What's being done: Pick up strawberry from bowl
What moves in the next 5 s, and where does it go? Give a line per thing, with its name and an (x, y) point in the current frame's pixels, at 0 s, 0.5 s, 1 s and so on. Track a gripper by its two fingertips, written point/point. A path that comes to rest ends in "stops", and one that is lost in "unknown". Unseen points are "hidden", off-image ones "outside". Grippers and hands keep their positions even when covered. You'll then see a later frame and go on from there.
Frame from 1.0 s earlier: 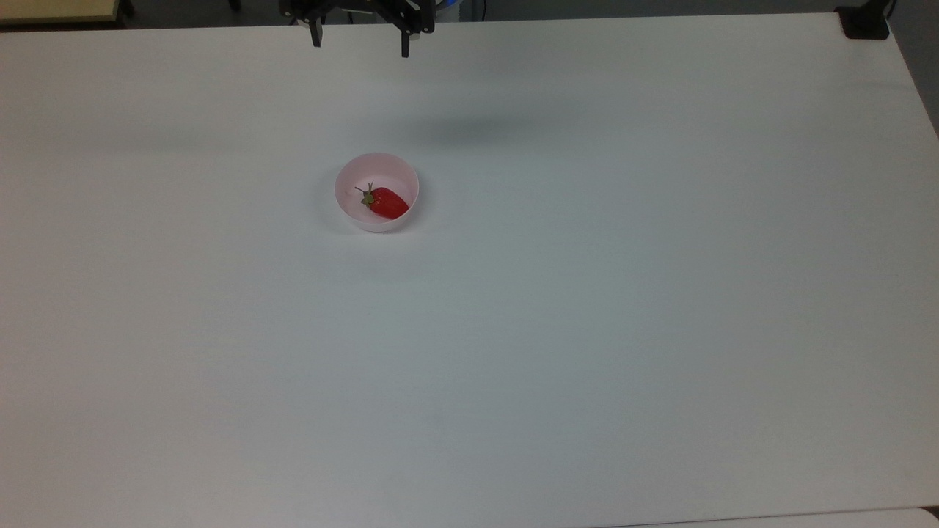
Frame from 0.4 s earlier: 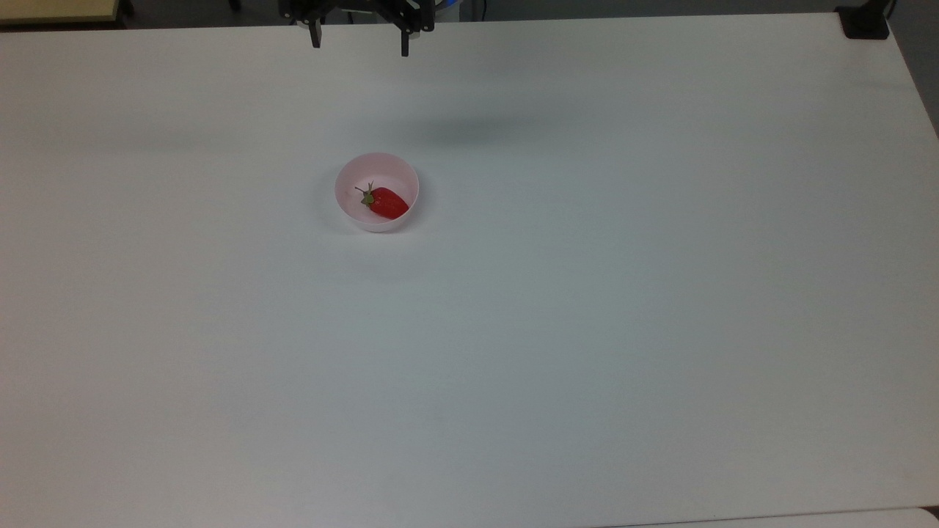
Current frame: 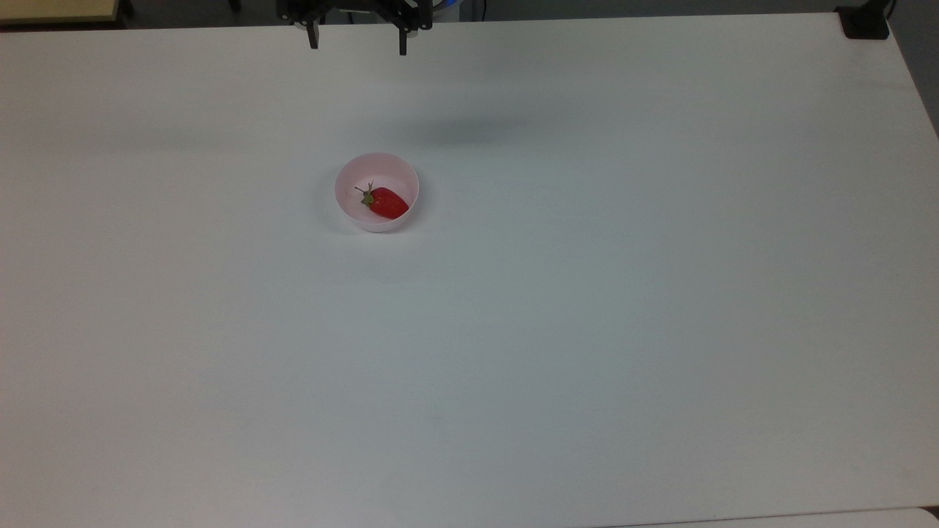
red strawberry: (384, 202) (384, 202) (384, 202) (384, 202) (384, 202) (384, 202) (384, 203) (380, 201) (357, 187) (307, 199) (285, 220)
gripper: (320, 45)/(398, 51) (316, 60)/(393, 53) (325, 129)/(392, 104) (337, 173)/(387, 140) (351, 199)/(382, 174) (364, 210)/(392, 184) (370, 218)/(392, 197) (366, 209)/(387, 191) (352, 187)/(377, 169) (274, 200)/(306, 190) (269, 219)/(300, 213)

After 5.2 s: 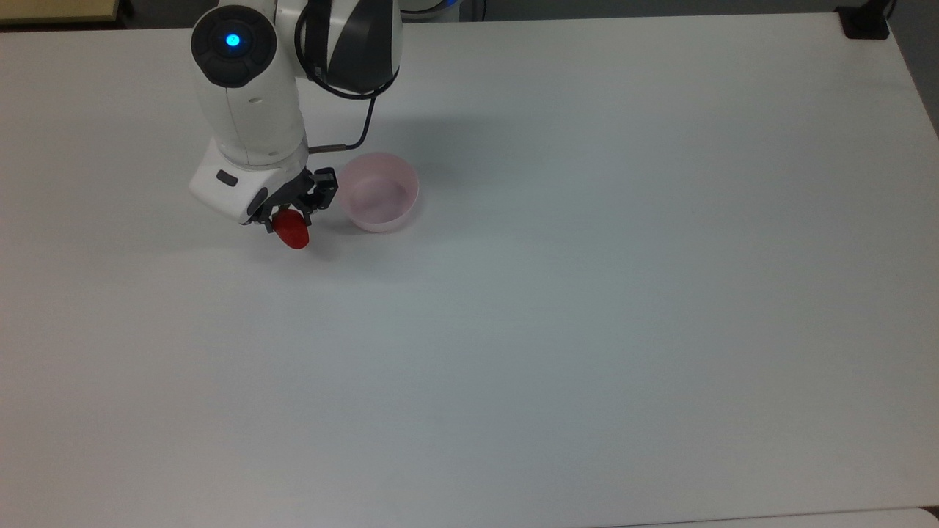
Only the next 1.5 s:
red strawberry: (291, 227) (289, 255) (282, 263) (282, 265)
gripper: (273, 227)/(305, 221) (270, 250)/(306, 247) (249, 245)/(311, 241) (295, 161)/(369, 165)

